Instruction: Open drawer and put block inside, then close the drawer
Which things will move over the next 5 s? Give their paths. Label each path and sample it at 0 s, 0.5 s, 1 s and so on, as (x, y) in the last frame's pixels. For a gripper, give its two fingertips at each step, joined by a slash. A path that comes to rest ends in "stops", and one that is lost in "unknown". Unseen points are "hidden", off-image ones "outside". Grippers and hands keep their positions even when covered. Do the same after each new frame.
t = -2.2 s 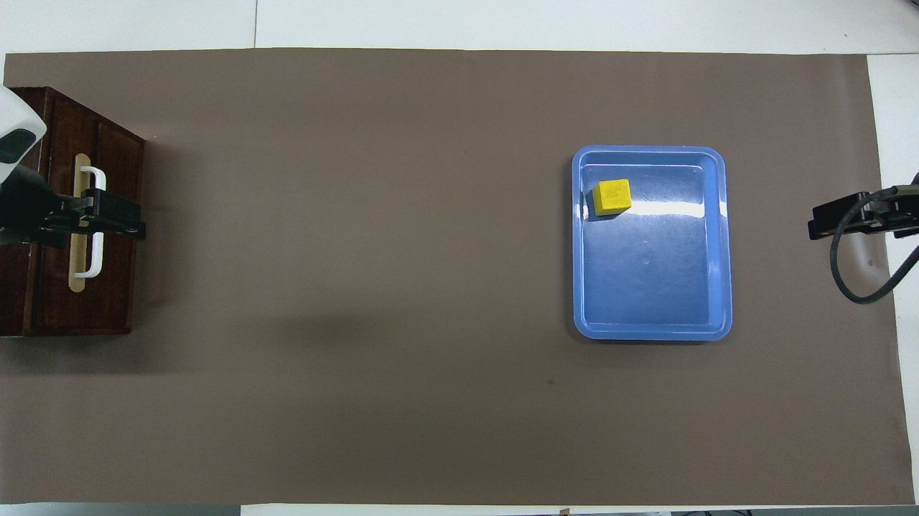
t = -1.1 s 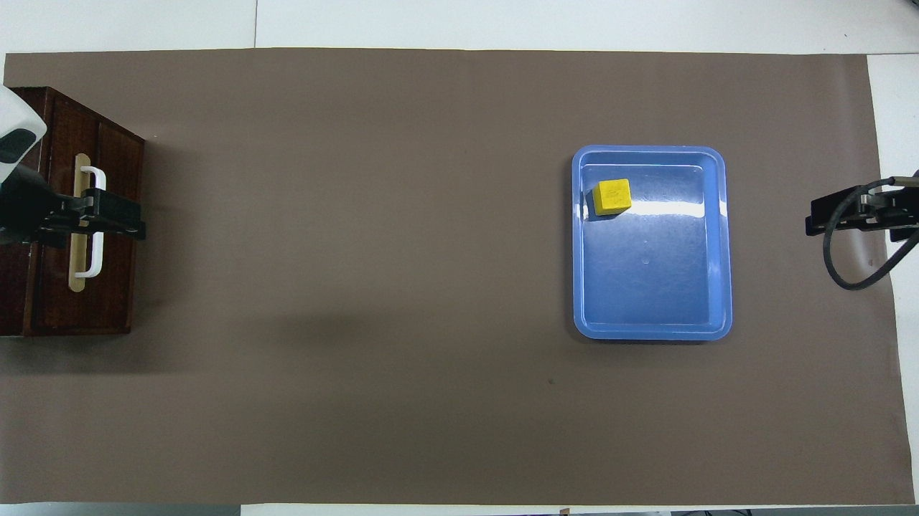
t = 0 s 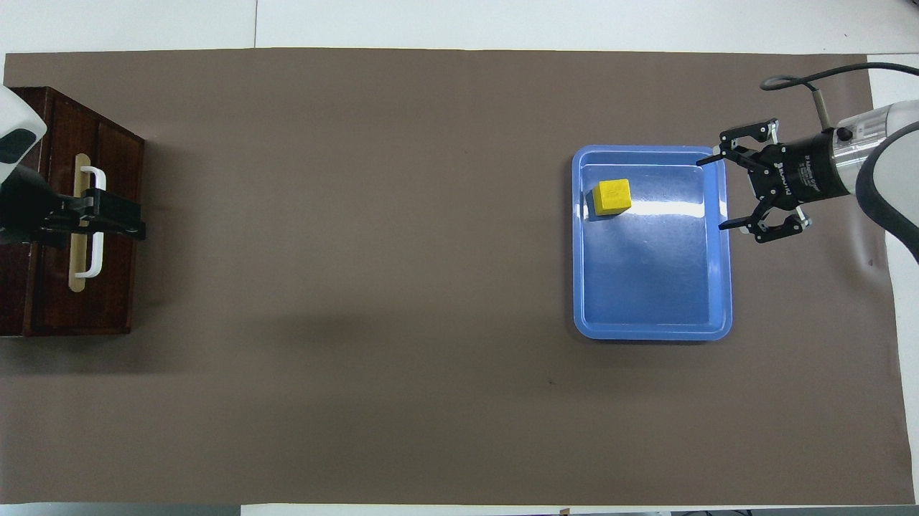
yellow block: (612, 196) (612, 196) (612, 196) (612, 196) (612, 196) (612, 196) (612, 196) (601, 184) (566, 165) (519, 160) (498, 159)
robot's left gripper: (141, 233)/(67, 241) (141, 233)/(67, 241) (141, 233)/(67, 241) (141, 233)/(67, 241) (141, 233)/(67, 241) (141, 233)/(67, 241) (145, 234)/(71, 242) (134, 216)/(58, 222) (156, 209)/(86, 200) (149, 217)/(83, 206) (159, 233)/(97, 221)
robot's right gripper: (713, 222)/(695, 164) (667, 225)/(655, 172) (651, 220)/(638, 170) (640, 204)/(631, 155) (631, 214)/(621, 166) (626, 219)/(616, 171) (619, 212)/(613, 183) (613, 204)/(608, 175) (562, 172)/(558, 138) (495, 183)/(490, 147) (503, 175)/(500, 137)

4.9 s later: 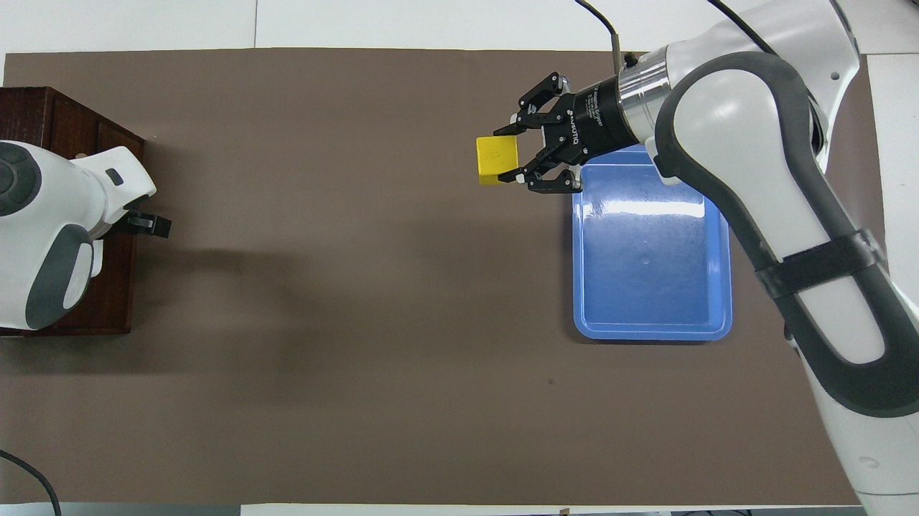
yellow block: (497, 159) (500, 157) (502, 156) (499, 157) (488, 163) (466, 168) (466, 169) (464, 172) (428, 167) (304, 151) (223, 185)
wooden drawer with white handle: (14, 221) (76, 221) (133, 223) stops
robot's left gripper: (156, 232)/(94, 221) (268, 233)/(211, 225) (280, 232)/(221, 229) (316, 189)/(257, 219) (401, 157)/(380, 223) (420, 128)/(421, 194) (454, 154)/(454, 218) (451, 158)/(456, 197) (443, 158)/(448, 196) (259, 129)/(258, 171) (135, 162)/(127, 198)
robot's right gripper: (502, 175)/(498, 138) (505, 174)/(501, 136) (509, 172)/(505, 135) (509, 172)/(505, 135) (496, 179)/(492, 142) (471, 185)/(467, 148) (471, 187)/(467, 150) (469, 191)/(465, 154) (477, 188)/(473, 139) (519, 182)/(513, 115) (690, 184)/(648, 131)

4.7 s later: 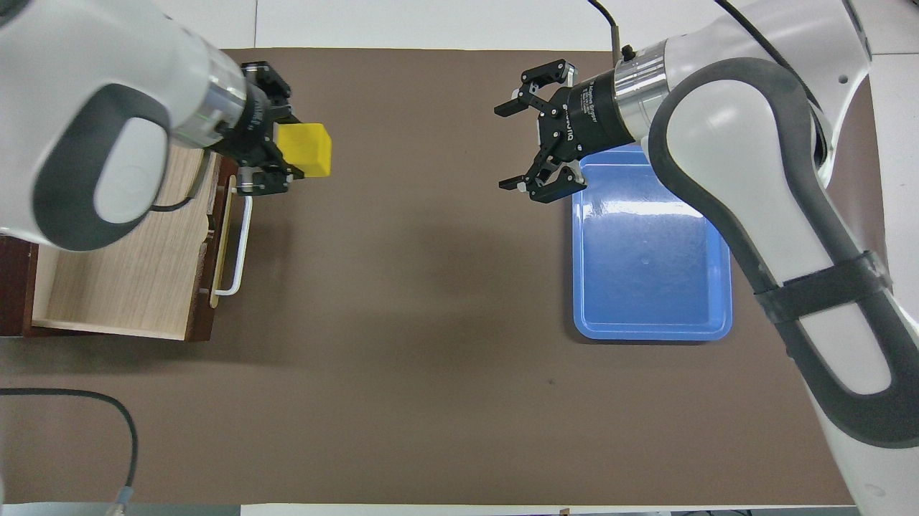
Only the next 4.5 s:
yellow block: (304, 151) (187, 200) (148, 225) hidden hidden hidden hidden hidden hidden hidden
wooden drawer with white handle: (138, 224) (138, 224) (138, 224) (138, 224) (138, 224) (84, 222) (27, 221) (14, 221) stops
robot's left gripper: (177, 124)/(176, 165) (147, 187)/(137, 222) (137, 197)/(123, 246) (203, 171)/(188, 233) (231, 199)/(217, 254) (185, 182)/(170, 239) (71, 167)/(56, 225) (83, 159)/(57, 217) (119, 225)/(45, 256) (153, 243)/(80, 258)
robot's right gripper: (571, 184)/(554, 117) (739, 181)/(686, 142) (872, 172)/(794, 168) outside/(839, 238) (909, 227)/(829, 230) outside/(843, 227) outside/(841, 228) stops

